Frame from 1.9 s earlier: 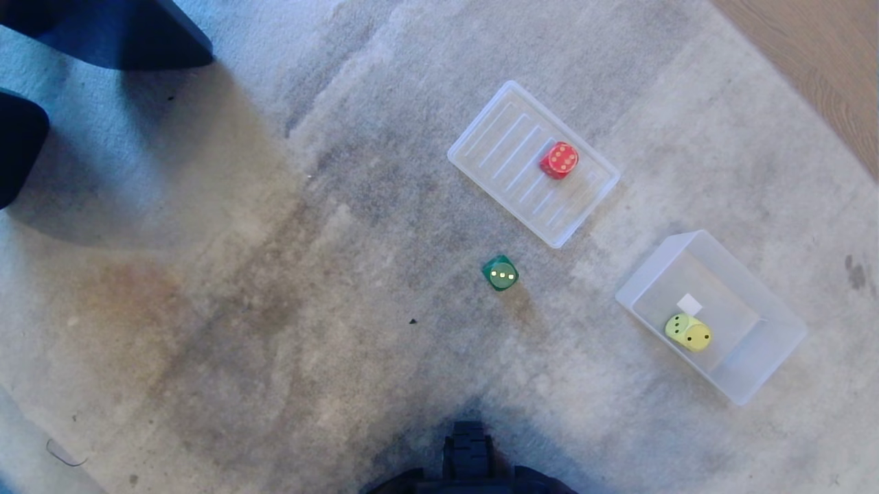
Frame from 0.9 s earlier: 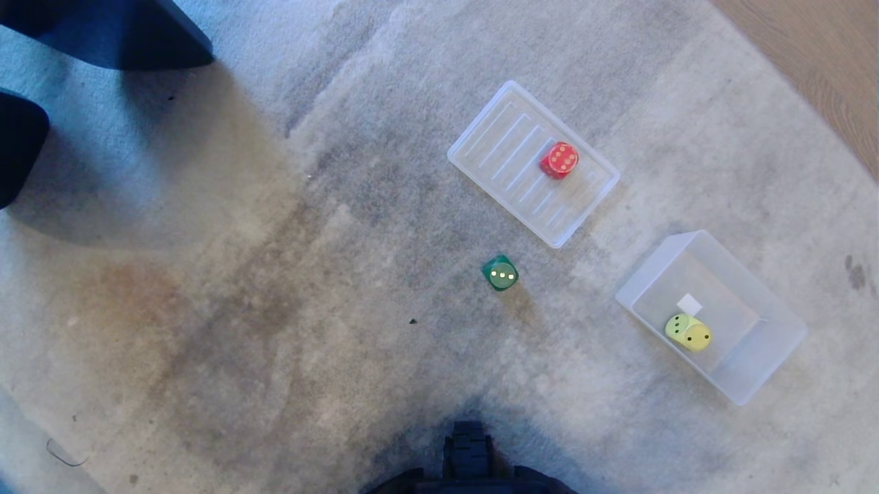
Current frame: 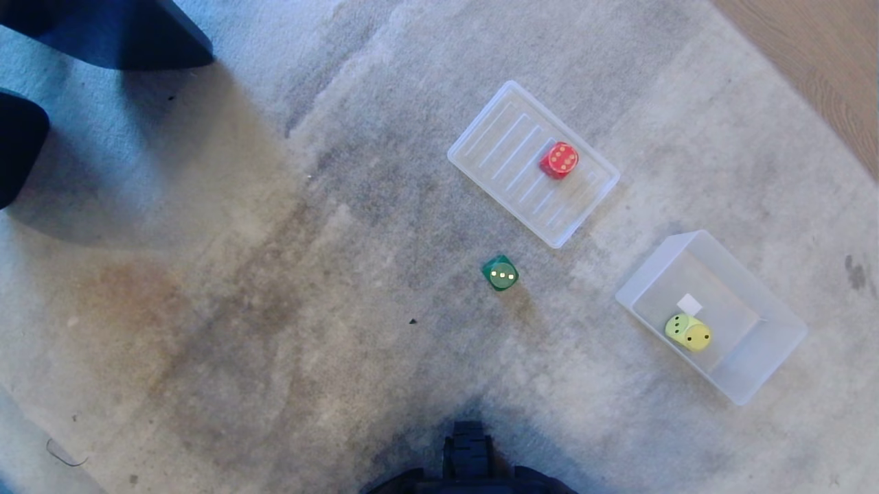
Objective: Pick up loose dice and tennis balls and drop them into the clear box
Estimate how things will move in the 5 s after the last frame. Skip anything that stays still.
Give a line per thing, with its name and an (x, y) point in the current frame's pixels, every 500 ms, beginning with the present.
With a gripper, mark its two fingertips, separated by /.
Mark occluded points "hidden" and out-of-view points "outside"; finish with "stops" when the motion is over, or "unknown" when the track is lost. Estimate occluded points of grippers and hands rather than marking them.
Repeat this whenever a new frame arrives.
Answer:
green die: (500, 272) (499, 272) (508, 274) (581, 289) (607, 299) (632, 309) stops
red die: (558, 159) (557, 159) (569, 163) (664, 195) (699, 213) (731, 229) stops
robot's right gripper: outside outside outside outside outside outside outside outside (763, 378)/(765, 378) (671, 364)/(673, 364) (645, 343)/(677, 346)

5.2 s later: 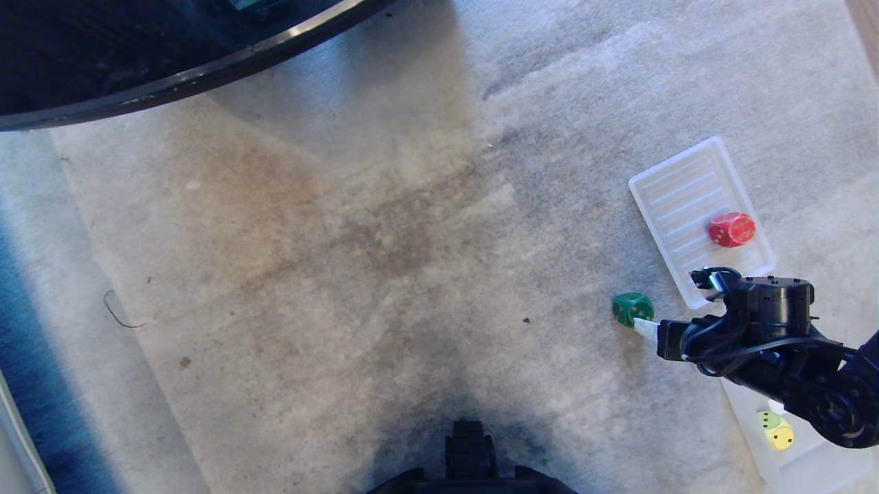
green die: (632, 309) (632, 309) (632, 309) (632, 309) (641, 306) (714, 317) (777, 327) hidden hidden hidden hidden
robot's right gripper: (637, 333)/(676, 335) (624, 339)/(667, 334) (618, 348)/(660, 333) (611, 328)/(653, 313) (615, 313)/(640, 304) (643, 311)/(668, 303) (755, 346)/(791, 341) (821, 469)/(868, 465) outside outside outside

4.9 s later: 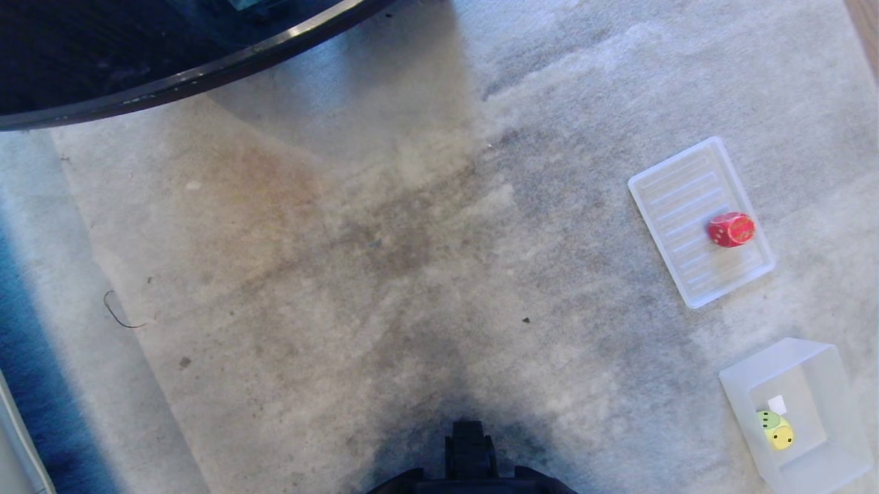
green die: hidden hidden hidden hidden hidden hidden hidden hidden (874, 375) hidden (737, 364)
red die: (731, 229) (731, 229) (731, 229) (678, 201) (627, 177) (596, 166) stops
robot's right gripper: outside outside outside outside outside outside outside outside (839, 368)/outside (755, 354)/(796, 375) (723, 335)/(770, 369)

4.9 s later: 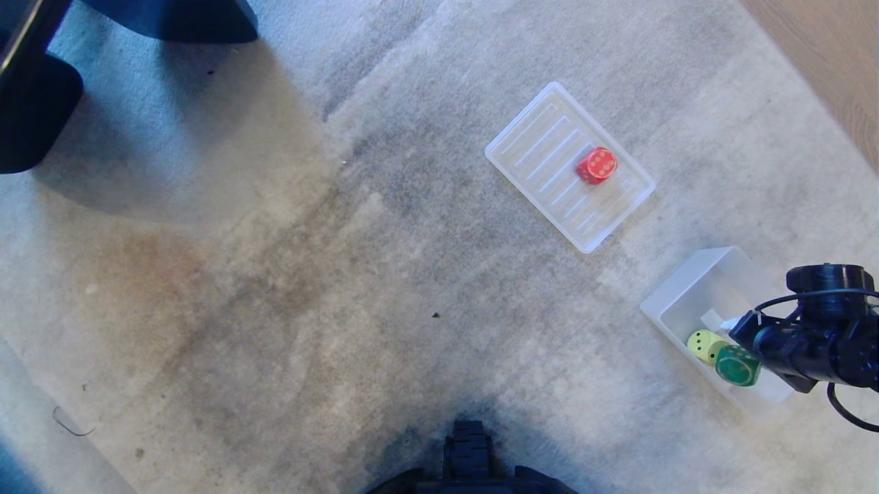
green die: (736, 365) (746, 357) (754, 350) (754, 350) (754, 350) (754, 350) (754, 350) (754, 350) (753, 360) (753, 381) (755, 404)
red die: (596, 166) (596, 166) (596, 166) (596, 166) (596, 166) (596, 166) (596, 166) (596, 166) (596, 177) (599, 199) (604, 221)
robot's right gripper: (724, 338)/(768, 370) (743, 329)/(803, 371) (801, 360)/(852, 392) (871, 489)/(872, 489) outside outside stops

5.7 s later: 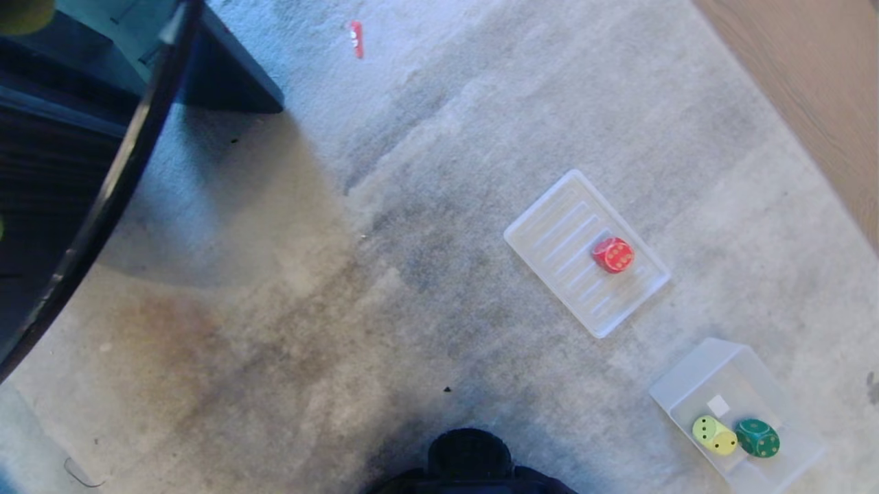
green die: (757, 438) (767, 461) (773, 475) stops
red die: (613, 254) (644, 268) (663, 277) (663, 277) (663, 277) (663, 277) (663, 277) (663, 277) (663, 277) (663, 277) (656, 275)
robot's right gripper: outside outside outside outside (854, 336)/(856, 336) (720, 319)/(742, 327) (669, 293)/(711, 306) (660, 304)/(702, 301) (654, 320)/(694, 303) (650, 312)/(690, 291) (646, 298)/(667, 284)

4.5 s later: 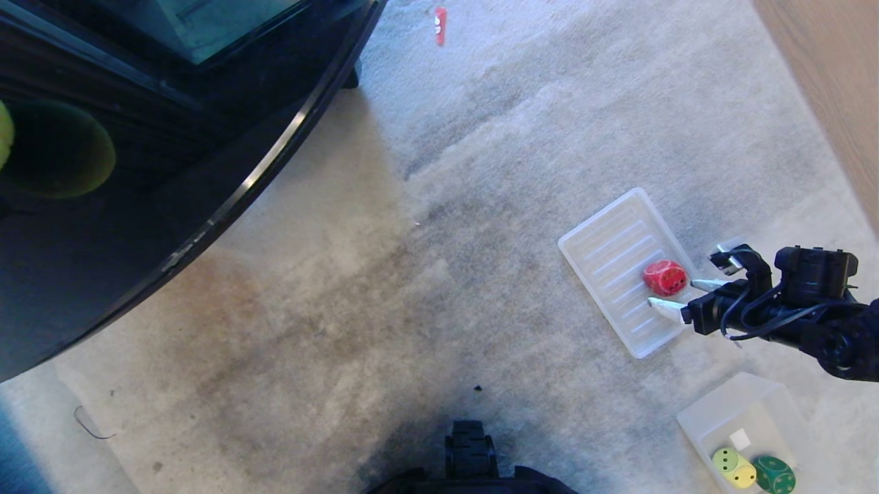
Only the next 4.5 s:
red die: (663, 277) (656, 275) (669, 283) (682, 292) (678, 295) (678, 294) (677, 294) (682, 292) (713, 289) (800, 318)
robot's right gripper: (652, 312)/(692, 290) (646, 298)/(668, 283) (650, 307)/(668, 296) (675, 313)/(700, 305) (668, 325)/(704, 314) (662, 323)/(704, 303) (653, 320)/(693, 294) (661, 316)/(683, 302) (689, 306)/(714, 295) (774, 327)/(810, 322)

